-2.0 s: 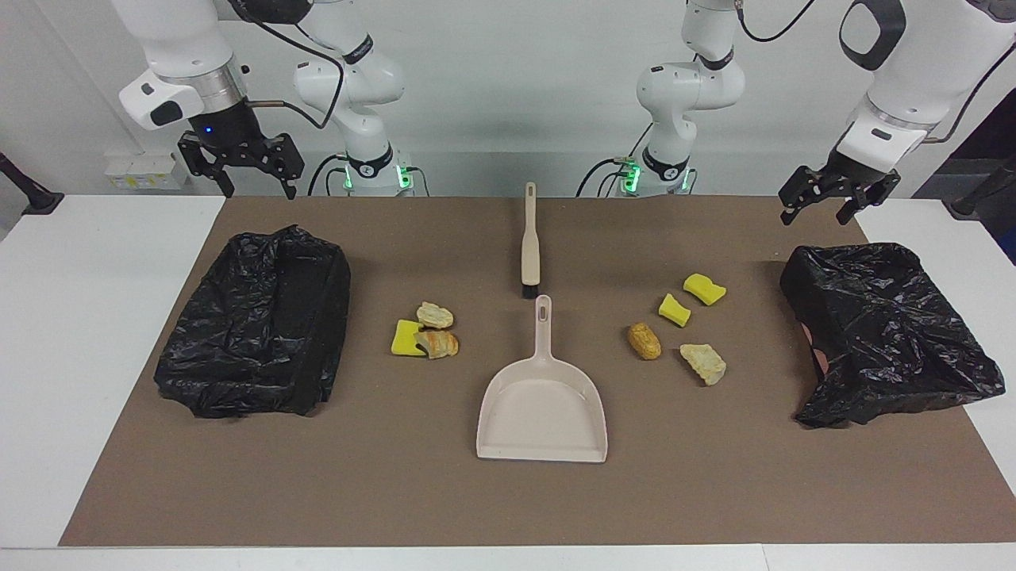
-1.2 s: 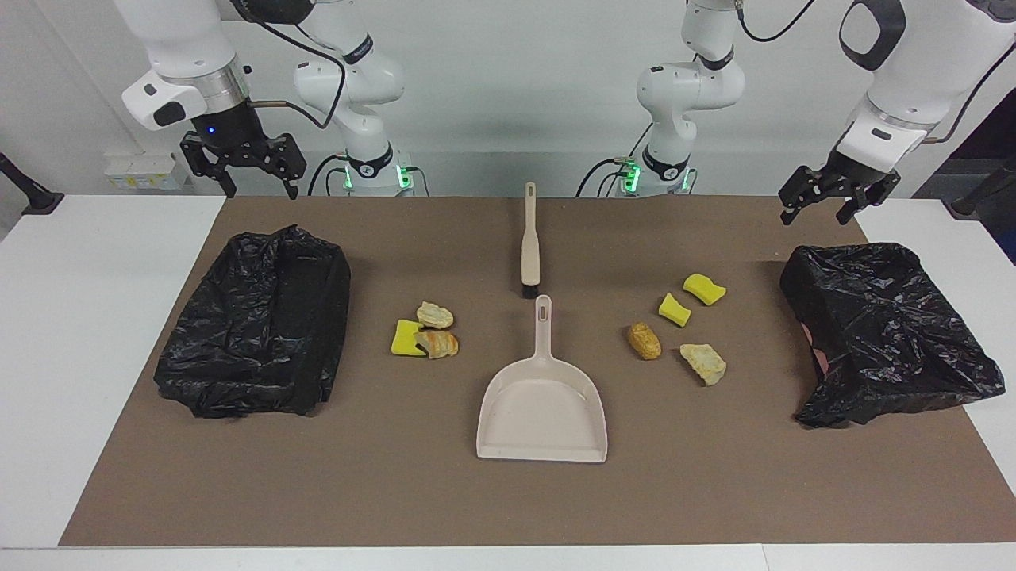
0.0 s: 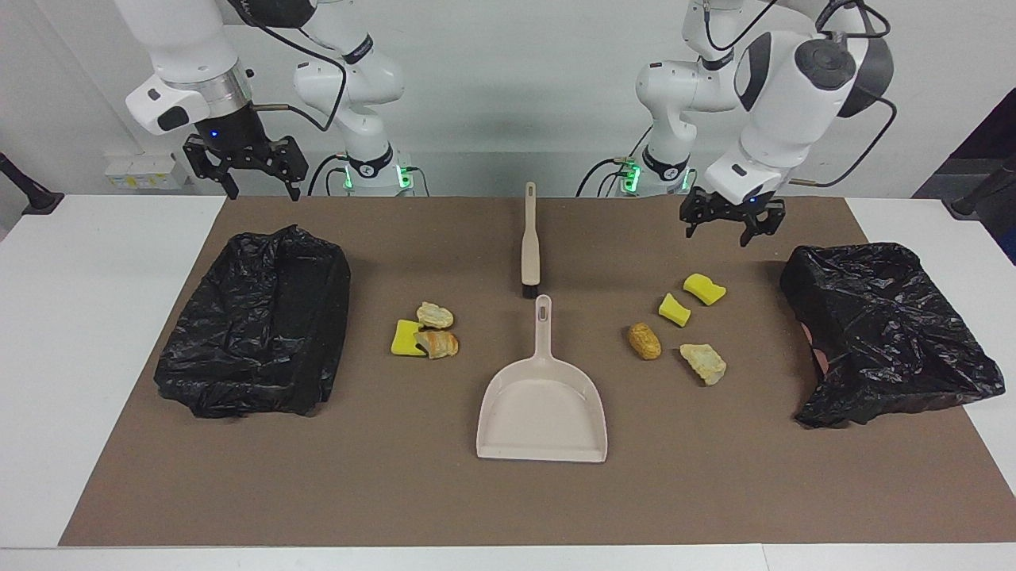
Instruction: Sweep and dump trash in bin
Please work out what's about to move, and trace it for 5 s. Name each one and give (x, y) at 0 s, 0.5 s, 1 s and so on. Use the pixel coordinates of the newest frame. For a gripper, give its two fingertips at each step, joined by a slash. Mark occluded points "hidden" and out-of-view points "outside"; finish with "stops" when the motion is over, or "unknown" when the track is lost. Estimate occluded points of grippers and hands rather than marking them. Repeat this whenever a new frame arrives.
beige dustpan: (541, 403) (541, 403) (541, 403) (541, 403) (541, 403) (541, 403) (541, 403) (541, 403) (541, 403) (540, 404) (555, 386)
beige hand brush: (530, 247) (530, 247) (530, 247) (530, 247) (530, 247) (536, 248) (587, 252) (686, 268) (726, 280) (721, 289) (672, 301)
small yellow-green sponge: (675, 311) (675, 311) (675, 311) (675, 311) (675, 311) (675, 311) (675, 311) (675, 311) (675, 311) (675, 311) (637, 311)
small yellow-green sponge: (703, 289) (703, 289) (703, 289) (703, 289) (703, 289) (703, 289) (703, 289) (703, 289) (701, 291) (697, 296) (651, 302)
robot's left gripper: (693, 234)/(743, 241) (618, 243)/(661, 254) (532, 228)/(570, 235) (511, 220)/(548, 225) (521, 225)/(539, 228) (526, 225)/(536, 226) (568, 221)/(579, 220) (676, 244)/(687, 240) (711, 245)/(721, 241) (699, 265)/(709, 261) (655, 274)/(666, 273)
robot's right gripper: (238, 196)/(295, 197) (264, 212)/(320, 211) (335, 286)/(387, 285) (390, 286)/(438, 288) (393, 289)/(441, 292) (394, 289)/(441, 291) (405, 288)/(452, 292) (491, 310)/(536, 317) (519, 327)/(564, 331) (535, 329)/(552, 330) (516, 321)/(531, 316)

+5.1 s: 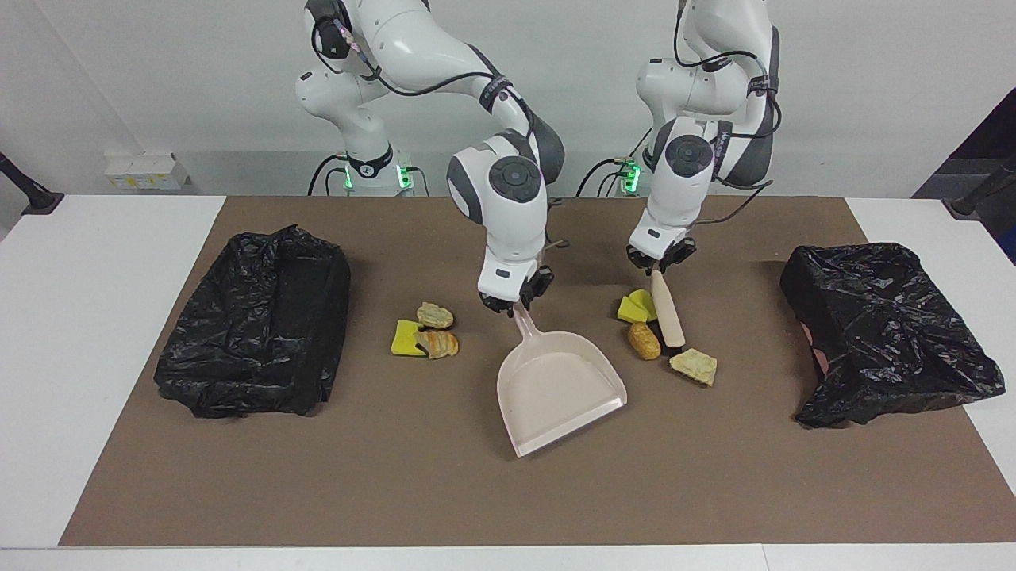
beige dustpan: (557, 384) (546, 322) (534, 310) (549, 312) (554, 312) (554, 312) (554, 312) (551, 311) (529, 311) (504, 302) (503, 288)
beige hand brush: (665, 303) (668, 305) (711, 319) (713, 331) (658, 316) (601, 296) (597, 283) (622, 281) (641, 269) (631, 262) (594, 248)
small yellow-green sponge: (632, 311) (606, 316) (584, 299) (592, 306) (587, 304) (565, 296) (564, 292) (561, 289) (533, 287) (509, 278) (509, 264)
small yellow-green sponge: (645, 303) (636, 309) (651, 312) (651, 312) (632, 300) (596, 275) (575, 261) (575, 260) (559, 262) stops
golden-brown bread roll: (643, 341) (637, 344) (637, 344) (637, 344) (610, 334) (560, 314) (538, 306) (534, 309) (513, 311) (489, 302) (487, 288)
pale bread wedge: (694, 366) (694, 366) (694, 366) (684, 365) (635, 352) (579, 331) (556, 322) (554, 323) (538, 319) (513, 311) (512, 296)
robot's left gripper: (649, 274)/(660, 272) (649, 269)/(661, 267) (709, 283)/(722, 283) (713, 295)/(725, 296) (656, 284)/(667, 286) (580, 253)/(590, 257) (601, 249)/(613, 253) (621, 244)/(633, 247) (630, 235)/(641, 234) (618, 234)/(628, 232) (565, 218)/(574, 214)
robot's right gripper: (510, 315)/(524, 309) (481, 280)/(489, 269) (463, 285)/(469, 273) (487, 279)/(494, 268) (494, 277)/(501, 266) (493, 277)/(500, 267) (493, 277)/(500, 267) (486, 283)/(492, 272) (466, 295)/(469, 283) (433, 292)/(435, 280) (437, 275)/(440, 264)

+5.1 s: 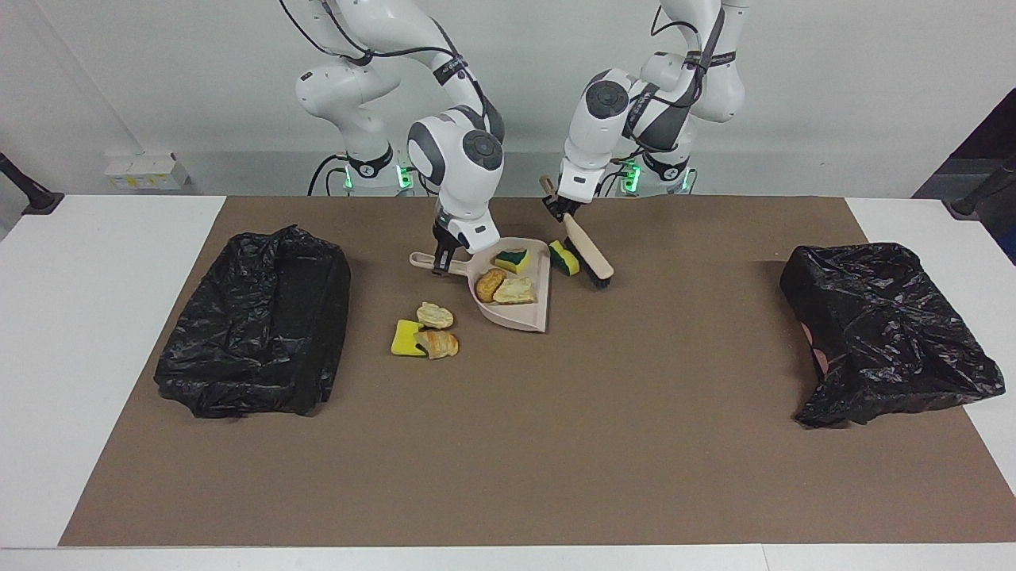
beige dustpan: (505, 284) (505, 284) (505, 284) (497, 286) (438, 289) (303, 274) (243, 270) (233, 270) (238, 268) (238, 263) (232, 260)
beige hand brush: (583, 244) (548, 249) (546, 253) (563, 259) (587, 262) (565, 247) (559, 242) stops
small yellow-green sponge: (511, 260) (502, 262) (497, 263) (491, 265) (439, 265) (309, 248) (246, 246) (239, 244) (253, 246) stops
small yellow-green sponge: (564, 257) (531, 263) (524, 262) (519, 266) (468, 270) (337, 256) (278, 254) (274, 253) (292, 255) (310, 260) (306, 262)
golden-brown bread roll: (489, 284) (489, 284) (489, 284) (480, 285) (420, 285) (286, 270) (225, 267) (228, 268) (261, 275) (290, 284) (286, 288)
pale bread wedge: (514, 292) (514, 292) (514, 292) (504, 295) (439, 299) (303, 286) (247, 283) (254, 285) (287, 290) (311, 295) (313, 297)
robot's left gripper: (559, 220)/(568, 216) (527, 222)/(537, 220) (508, 221)/(518, 220) (545, 225)/(556, 224) (576, 230)/(587, 230) (554, 218)/(564, 218) (541, 222)/(567, 220) (567, 252)/(604, 245) (639, 263)/(683, 261) (723, 256)/(771, 254) (797, 252)/(844, 248)
robot's right gripper: (437, 273)/(440, 262) (437, 273)/(440, 262) (437, 273)/(440, 262) (436, 274)/(440, 263) (366, 258)/(375, 246) (216, 243)/(227, 231) (141, 235)/(152, 222) (132, 229)/(141, 216) (155, 217)/(165, 204) (158, 212)/(167, 199) (155, 201)/(164, 188)

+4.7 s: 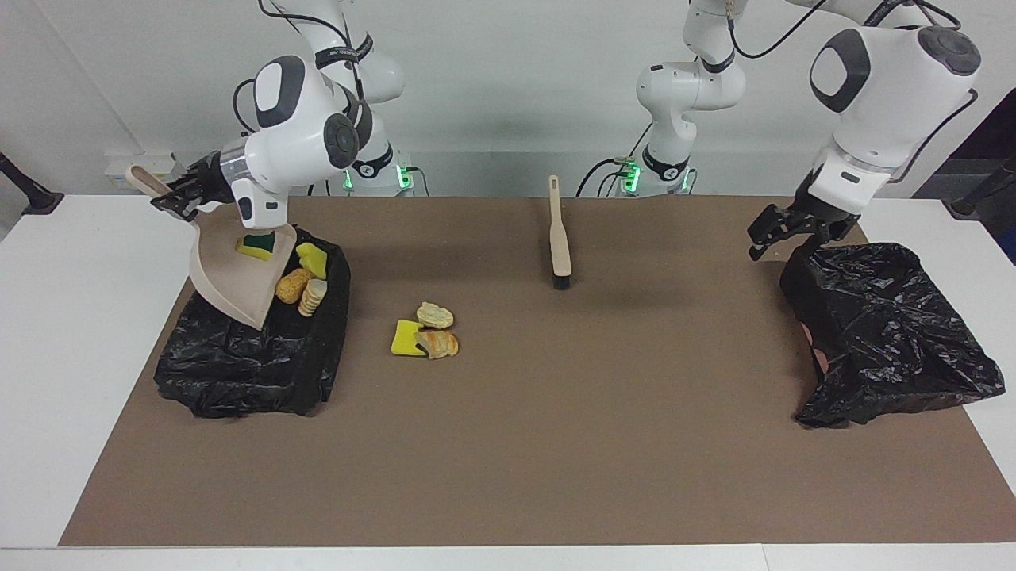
beige dustpan: (235, 262) (230, 259) (243, 255) (243, 246) (241, 243) (271, 214) (366, 236) (449, 286) (543, 355) (579, 378) (580, 381)
small yellow-green sponge: (257, 246) (254, 247) (266, 243) (284, 243) (302, 258) stops
robot's left gripper: (760, 256)/(806, 253) (802, 242)/(850, 237) (801, 217)/(852, 215) (795, 217)/(847, 216) (782, 218)/(833, 218) (769, 219)/(820, 221) stops
robot's right gripper: (157, 204)/(166, 191) (160, 204)/(167, 190) (185, 203)/(191, 189) (198, 186)/(204, 172) (200, 183)/(206, 169) (193, 136)/(204, 126) (313, 163)/(329, 159) (425, 204)/(440, 203) (531, 284)/(545, 284) (568, 312)/(582, 312) (566, 309)/(585, 309)

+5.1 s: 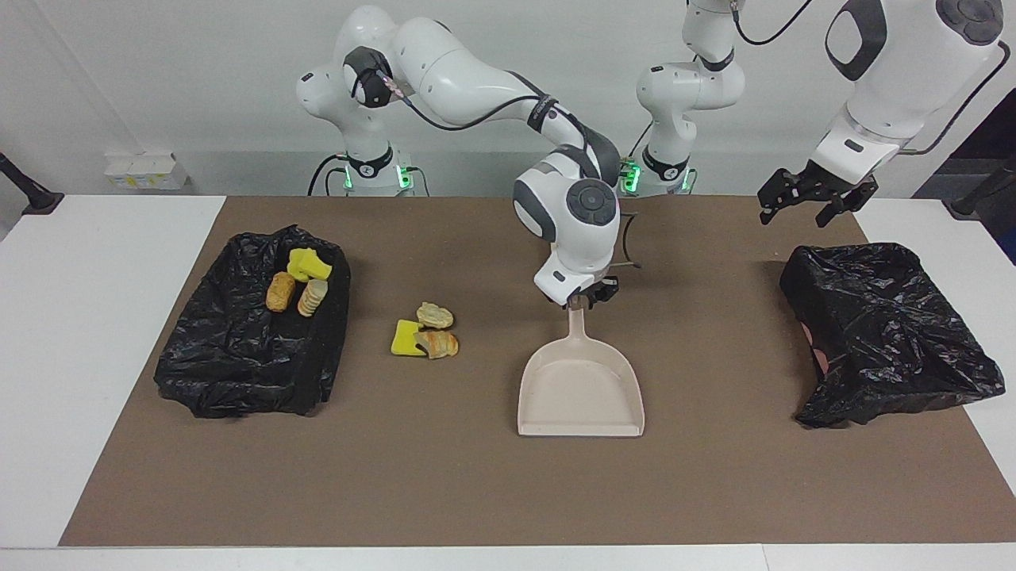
beige dustpan: (579, 381) (579, 381) (579, 381) (579, 381) (581, 382) (584, 385) (605, 402) (625, 409) (614, 376) (593, 354) (572, 338)
beige hand brush: (559, 241) (559, 241) (559, 241) (559, 241) (559, 241) (559, 241) (556, 237) (496, 245) (409, 306) (403, 322) (458, 312)
square yellow sponge: (408, 338) (408, 338) (408, 338) (408, 338) (408, 338) (408, 338) (408, 338) (408, 338) (411, 338) (413, 338) (469, 328)
small pale bread piece: (435, 316) (435, 316) (435, 316) (435, 316) (435, 316) (435, 316) (435, 316) (435, 316) (435, 316) (435, 316) (477, 300)
striped croissant piece: (438, 343) (438, 343) (438, 343) (438, 343) (438, 343) (438, 343) (438, 343) (438, 343) (438, 343) (440, 344) (494, 332)
robot's left gripper: (768, 220)/(820, 222) (734, 238)/(787, 243) (661, 291)/(710, 299) (583, 316)/(629, 322) (567, 316)/(609, 319) (579, 321)/(593, 322) (606, 332)/(620, 334) (657, 344)/(671, 351) (674, 342)/(681, 354) (656, 331)/(660, 344) (627, 308)/(632, 320)
robot's right gripper: (565, 306)/(587, 306) (545, 242)/(588, 240) (539, 213)/(577, 209) (535, 201)/(571, 197) (536, 198)/(567, 194) (547, 203)/(562, 201) (545, 198)/(555, 197) (492, 195)/(503, 195) (393, 260)/(405, 260) (383, 278)/(394, 277) (444, 266)/(455, 264)

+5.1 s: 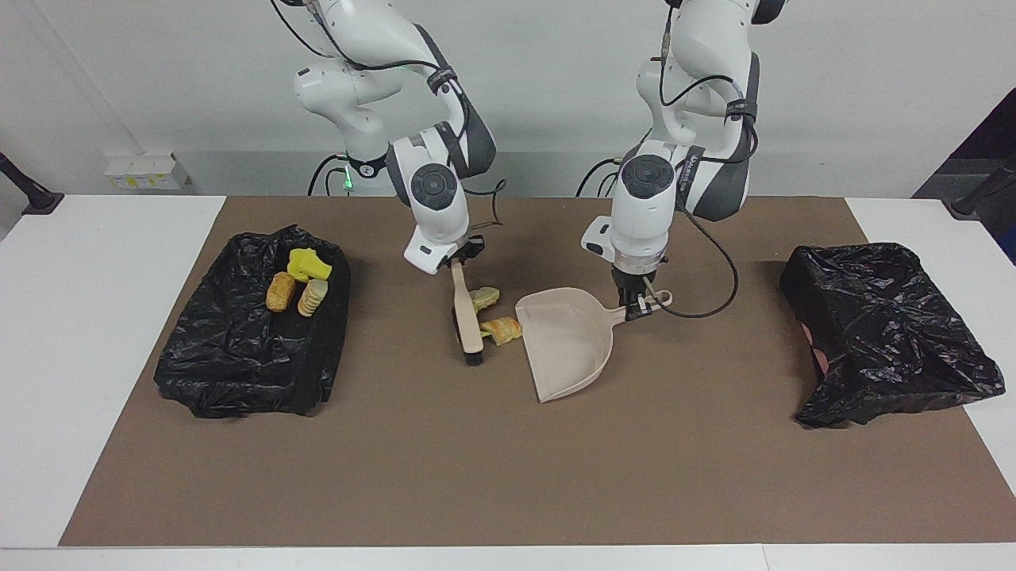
beige dustpan: (570, 336) (557, 328) (576, 333) (607, 321) (591, 310) (575, 305) (573, 307) (584, 315) (591, 317) stops
beige hand brush: (465, 311) (515, 301) (486, 278) (486, 267) (514, 271) (536, 265) (537, 247) (534, 230) (540, 225) (535, 232) (530, 232)
square yellow sponge: (476, 327) (533, 314) (519, 320) (519, 320) (546, 326) (561, 326) (568, 323) (587, 329) (597, 332) stops
small pale bread piece: (483, 298) (500, 284) (509, 284) (506, 284) (529, 287) (550, 287) (559, 286) (563, 292) (568, 295) stops
striped croissant piece: (502, 330) (557, 316) (573, 323) (604, 311) (588, 300) (577, 296) (580, 299) (591, 303) (599, 305) stops
robot's left gripper: (624, 307)/(630, 318) (608, 299)/(613, 310) (634, 308)/(638, 320) (664, 296)/(668, 308) (649, 282)/(652, 294) (627, 283)/(630, 294) (623, 284)/(627, 295) (641, 290)/(646, 301) (654, 291)/(661, 305) (655, 294)/(660, 305) (661, 296)/(667, 308)
robot's right gripper: (453, 264)/(464, 262) (506, 252)/(517, 250) (478, 224)/(489, 222) (477, 216)/(488, 215) (496, 230)/(507, 229) (541, 222)/(552, 219) (523, 196)/(534, 194) (523, 183)/(534, 182) (529, 184)/(539, 183) (522, 187)/(533, 186) (520, 191)/(530, 190)

